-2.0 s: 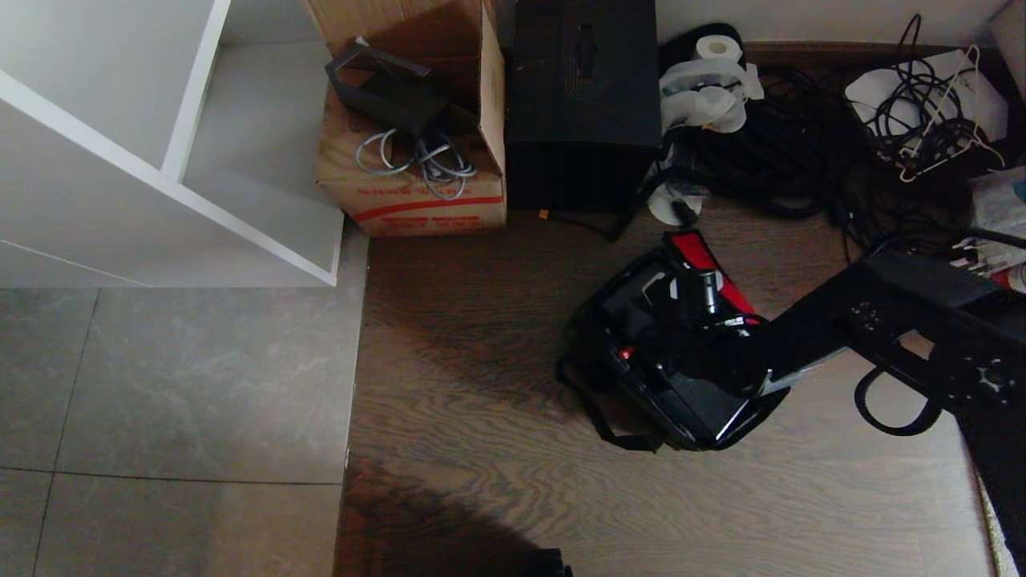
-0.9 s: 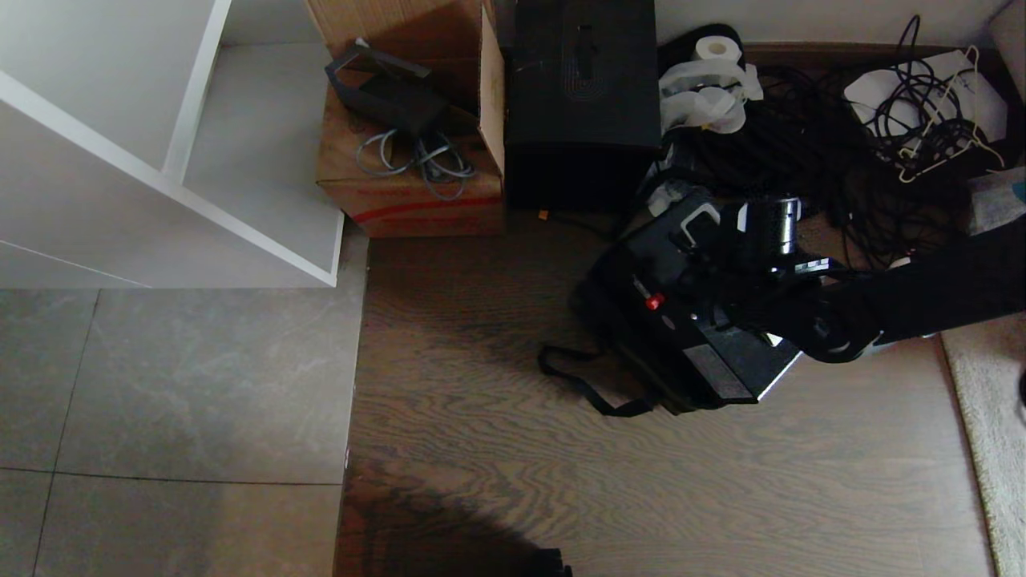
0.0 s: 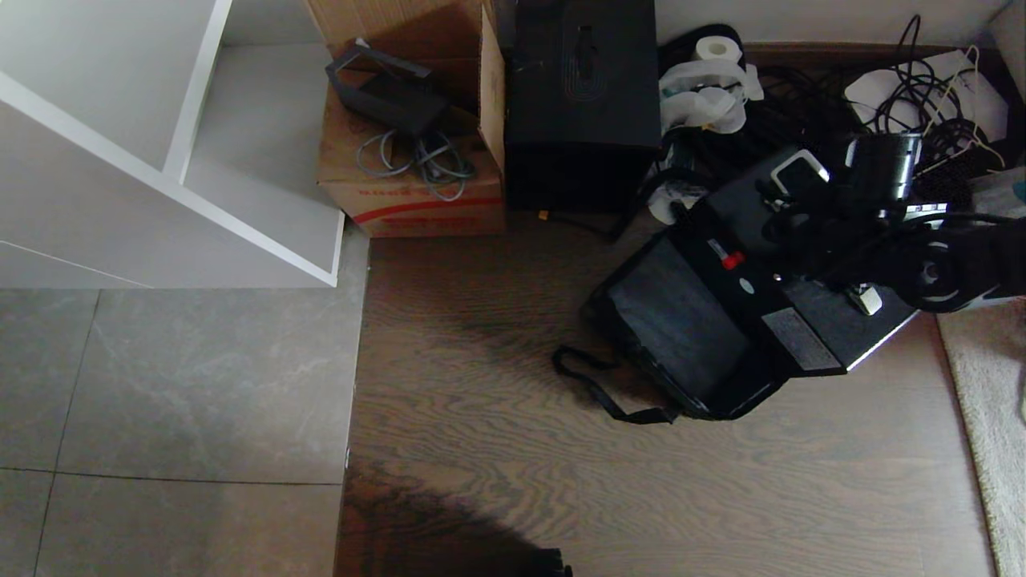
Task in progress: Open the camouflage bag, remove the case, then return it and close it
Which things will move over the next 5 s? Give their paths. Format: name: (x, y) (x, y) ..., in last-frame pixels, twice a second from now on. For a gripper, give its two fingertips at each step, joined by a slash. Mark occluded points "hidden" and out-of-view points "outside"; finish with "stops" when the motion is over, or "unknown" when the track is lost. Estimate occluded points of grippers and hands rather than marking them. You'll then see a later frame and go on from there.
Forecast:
camouflage bag with red-lined lid: (693, 317) (696, 317) (692, 318) (669, 328) (633, 342) (597, 356) stops
black case with handle: (794, 264) (854, 260) (852, 282) (827, 304) (790, 323) (753, 343) stops
robot's right gripper: (859, 205)/(869, 199) (931, 201)/(943, 195) (923, 235)/(932, 231) (897, 250)/(906, 246) (816, 280)/(824, 276) (792, 302)/(799, 298) (802, 303)/(809, 299) (802, 308)/(809, 305) (781, 335)/(816, 316) (732, 358)/(778, 328) (742, 359)/(797, 325)

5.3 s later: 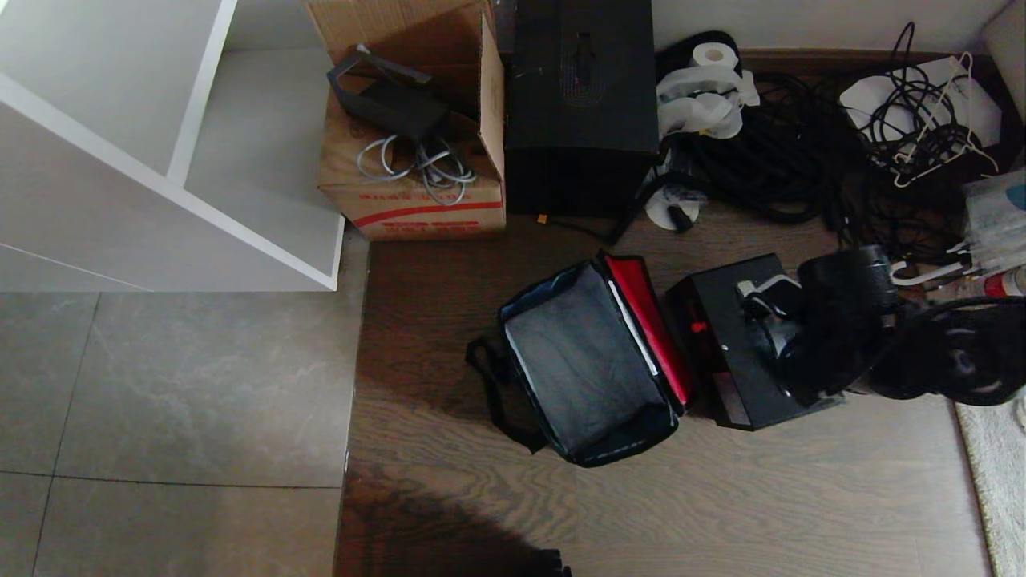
robot's right gripper: (782, 358)/(815, 337) (934, 411)/(936, 410) (1005, 559)/(1007, 558) (1019, 574)/(1022, 573) outside stops

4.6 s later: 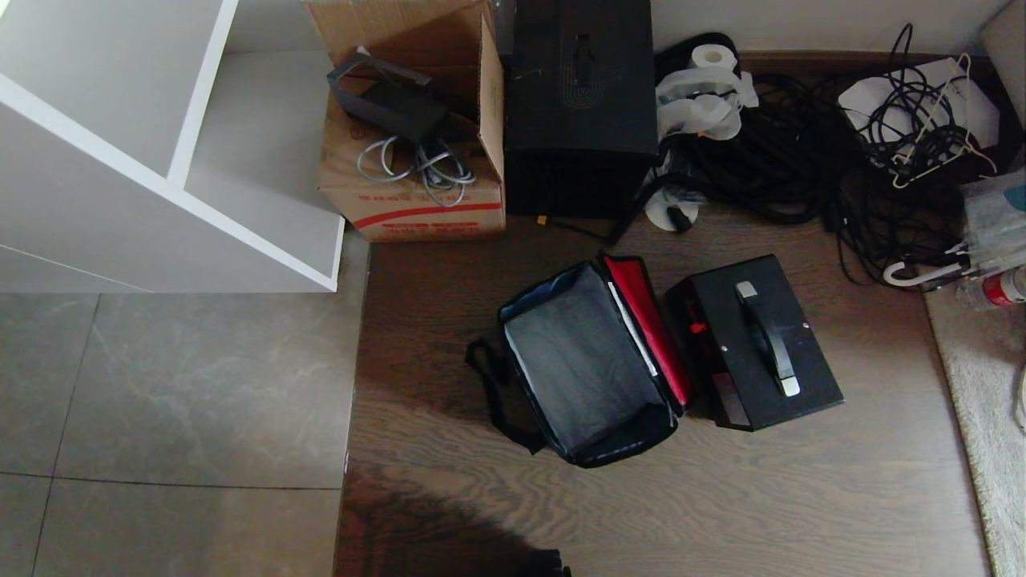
camouflage bag with red-lined lid: (593, 361) (593, 361) (593, 361) (593, 361) (593, 361) (592, 364) (589, 377) (586, 397) (584, 419) (582, 441) (582, 466)
black case with handle: (753, 341) (753, 341) (753, 341) (753, 341) (753, 341) (750, 346) (742, 360) (731, 381) (723, 402) (718, 424) (712, 447)

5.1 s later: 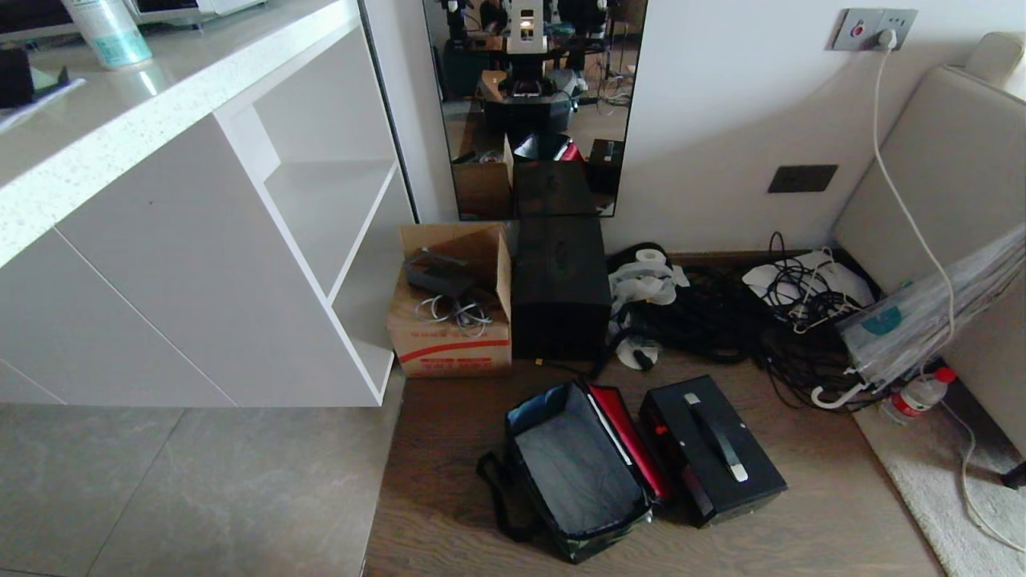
camouflage bag with red-lined lid: (582, 470) (582, 482) (582, 481) (582, 473) (583, 449) (583, 425) (586, 403) (589, 382) (593, 363) (597, 346) (601, 330)
black case with handle: (712, 450) (710, 462) (710, 461) (711, 453) (717, 431) (721, 409) (729, 387) (738, 366) (751, 346) (766, 327) (782, 311)

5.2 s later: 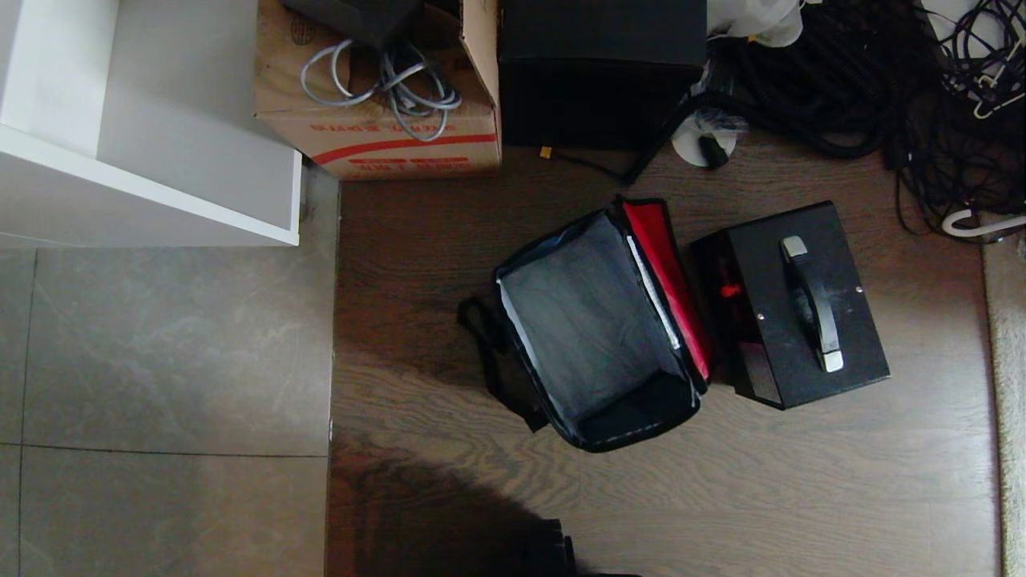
robot's right gripper: outside outside outside outside (802, 328)/(803, 328) (727, 305)/(728, 305) (712, 316)/(739, 308) (747, 330)/(797, 298) (776, 299)/(846, 265) (788, 296)/(862, 256) (794, 299)/(871, 256)

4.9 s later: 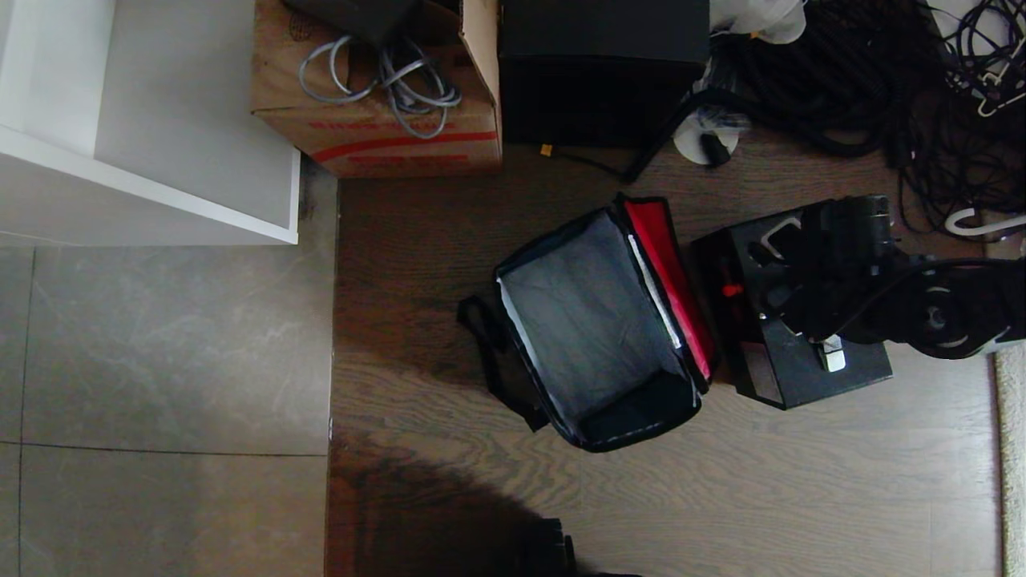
black case with handle: (789, 305) (789, 305) (790, 305) (801, 305) (808, 303) (807, 303) (805, 305) (801, 305) (799, 306) (811, 302) (813, 292)
robot's right gripper: (796, 304)/(872, 260) (793, 294)/(871, 254) (808, 293)/(885, 255) (837, 286)/(919, 250) (851, 290)/(932, 255) (854, 301)/(931, 266) (851, 304)/(923, 272) (858, 306)/(900, 287) (862, 300)/(884, 290) (872, 281)/(881, 276) (891, 263)/(901, 258)

